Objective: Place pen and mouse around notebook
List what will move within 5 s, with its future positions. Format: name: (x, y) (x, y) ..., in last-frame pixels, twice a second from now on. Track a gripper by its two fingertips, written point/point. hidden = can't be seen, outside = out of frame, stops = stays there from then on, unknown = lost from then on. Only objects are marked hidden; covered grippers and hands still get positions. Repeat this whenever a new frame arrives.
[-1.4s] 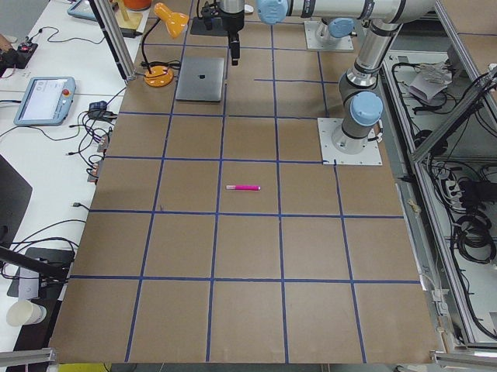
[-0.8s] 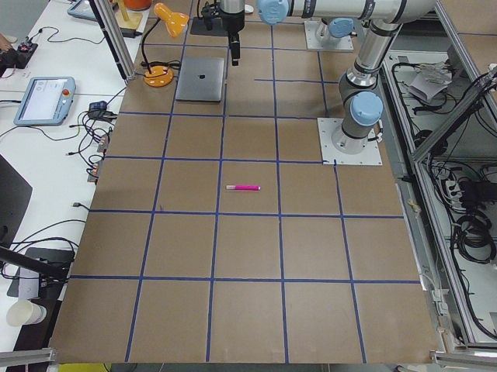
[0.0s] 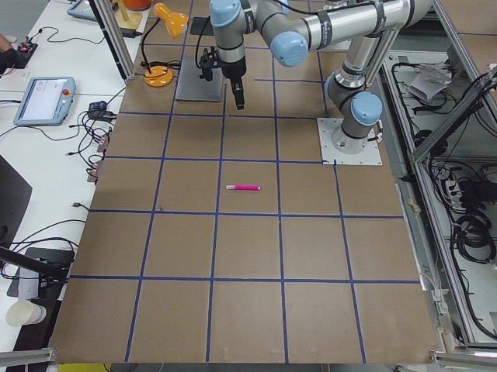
pink pen: (243, 188) (243, 188) (243, 188) (243, 187) (243, 185) (242, 183) (238, 165) (234, 148) (230, 130) (231, 111) (235, 98)
white computer mouse: hidden hidden (244, 9) (239, 7) (230, 4) (221, 1) (218, 9) (214, 17) (211, 25) stops
right gripper: (241, 109)/(241, 102) (242, 144)/(242, 135) (243, 179)/(243, 169) (242, 195)/(243, 184) (241, 194)/(242, 183) (240, 192)/(241, 182) (237, 174)/(237, 164) (235, 156)/(233, 147) (232, 138)/(230, 129) (236, 117)/(229, 110) (241, 102)/(232, 97)
left gripper: outside outside (245, 12)/(245, 6) (239, 10)/(239, 5) (230, 6)/(230, 2) (220, 4)/(220, 0) (216, 11)/(215, 6) (211, 17)/(210, 12) (207, 24)/(206, 18) outside outside

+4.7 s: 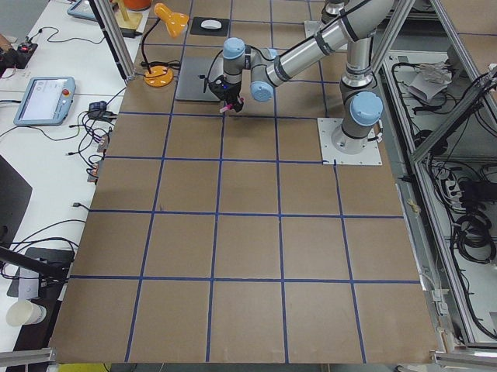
pink pen: (231, 105) (237, 95) (242, 84) (246, 76) stops
right gripper: (238, 111)/(229, 105) (243, 99)/(234, 94) (248, 86)/(239, 84) (252, 78)/(242, 76) (250, 80)/(239, 77) (246, 77)/(234, 74) (239, 68)/(228, 62) (238, 61)/(231, 53) (236, 59)/(233, 52) stops

